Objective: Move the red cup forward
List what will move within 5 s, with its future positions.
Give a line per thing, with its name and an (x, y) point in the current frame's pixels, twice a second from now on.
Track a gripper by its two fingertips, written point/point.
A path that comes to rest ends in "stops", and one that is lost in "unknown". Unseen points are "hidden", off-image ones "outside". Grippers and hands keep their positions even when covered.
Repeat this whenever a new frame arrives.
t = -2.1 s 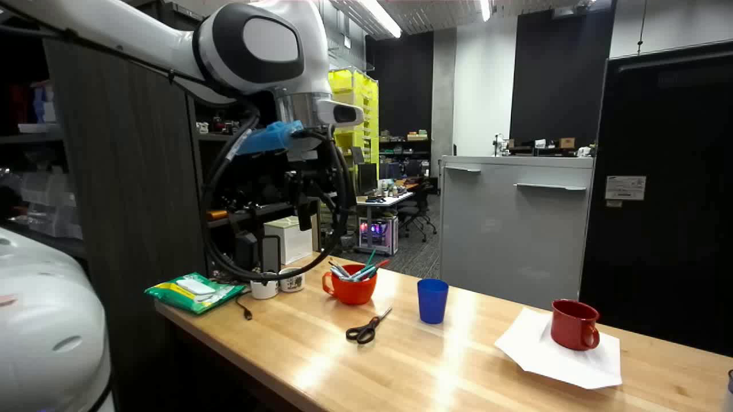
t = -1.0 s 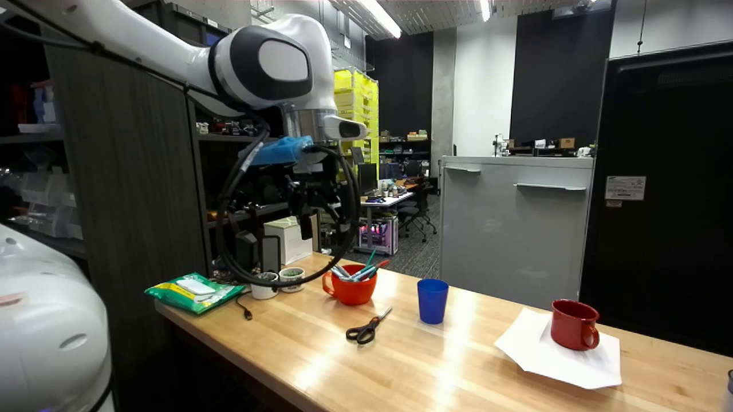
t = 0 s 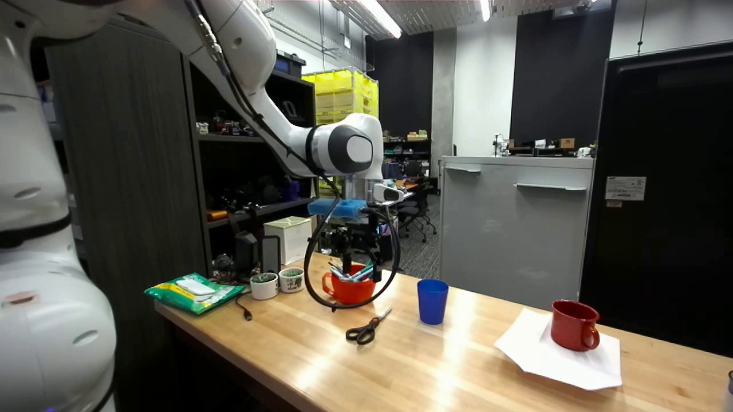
gripper: (376, 282)/(348, 274) (377, 284)/(349, 275) (372, 291)/(346, 281) (373, 290)/(348, 281) (372, 289)/(350, 280) (382, 288)/(360, 279) (382, 292)/(366, 286) (378, 291)/(372, 289) (374, 285)/(370, 284) stops

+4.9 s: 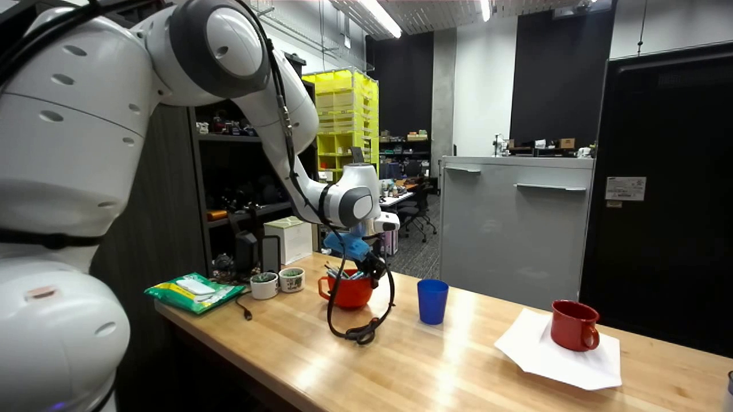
red plastic cup with pens: (348, 287) (346, 276) (347, 267) (348, 266) (346, 271) (362, 281) (381, 298) (395, 316) (406, 332) (411, 345) (415, 356)
gray marker with red cap: hidden hidden hidden hidden hidden (391, 264) (408, 277) (425, 291) (438, 306) (446, 316) (456, 331)
gripper: (375, 287)/(371, 285) (374, 275)/(370, 273) (364, 266)/(360, 263) (381, 268)/(377, 265) (370, 273)/(366, 270) (389, 285)/(385, 281) (414, 303)/(410, 298) (430, 322)/(425, 317) (443, 341)/(438, 335) (451, 356)/(446, 350) (451, 362)/(445, 353)

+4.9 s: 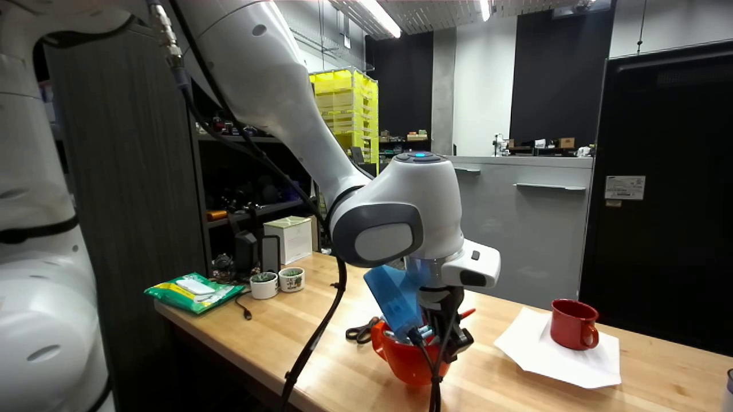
gray marker with red cap: (449, 324) (497, 375) (512, 380) stops
gripper: (451, 361)/(445, 353) (457, 367)/(439, 344) (457, 363)/(430, 328) (453, 347)/(429, 312) (477, 350)/(452, 315) (479, 353)/(453, 318) (490, 358)/(466, 326) (500, 368)/(477, 336) (510, 382)/(486, 349) (512, 393)/(488, 360) (511, 399)/(489, 368)

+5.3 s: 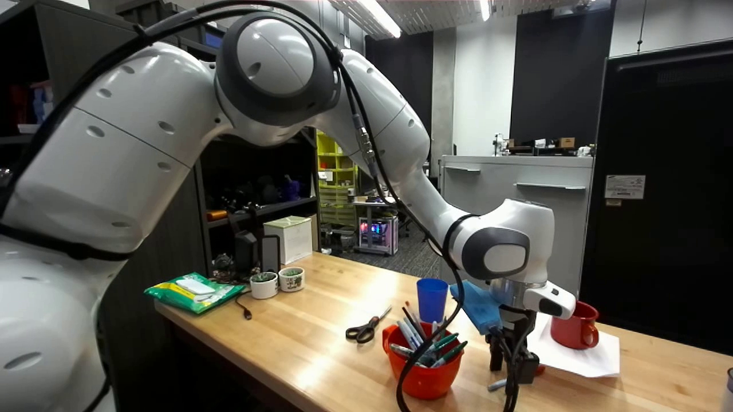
gray marker with red cap: (515, 379) (520, 385) (508, 373) (488, 345) (449, 322) (414, 310) (393, 316) (385, 325) (393, 336) (404, 345) (406, 345)
gripper: (511, 394)/(495, 371) (511, 390)/(508, 386) (502, 380)/(499, 376) (479, 354)/(475, 350) (443, 323)/(439, 320) (398, 316)/(394, 313) (373, 319)/(370, 316) (376, 330)/(373, 326) (382, 342)/(380, 337) (393, 350)/(385, 339) (410, 354)/(388, 327)

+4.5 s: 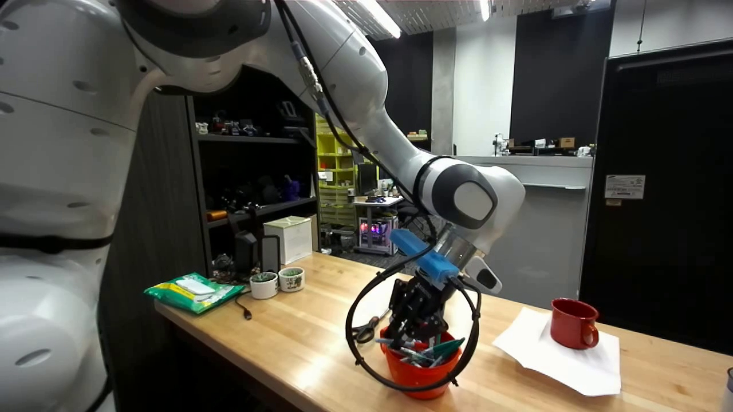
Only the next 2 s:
gripper: (392, 349)/(386, 340) (408, 354)/(387, 328) (431, 346)/(397, 323) (429, 323)/(393, 310) (410, 293)/(378, 286)

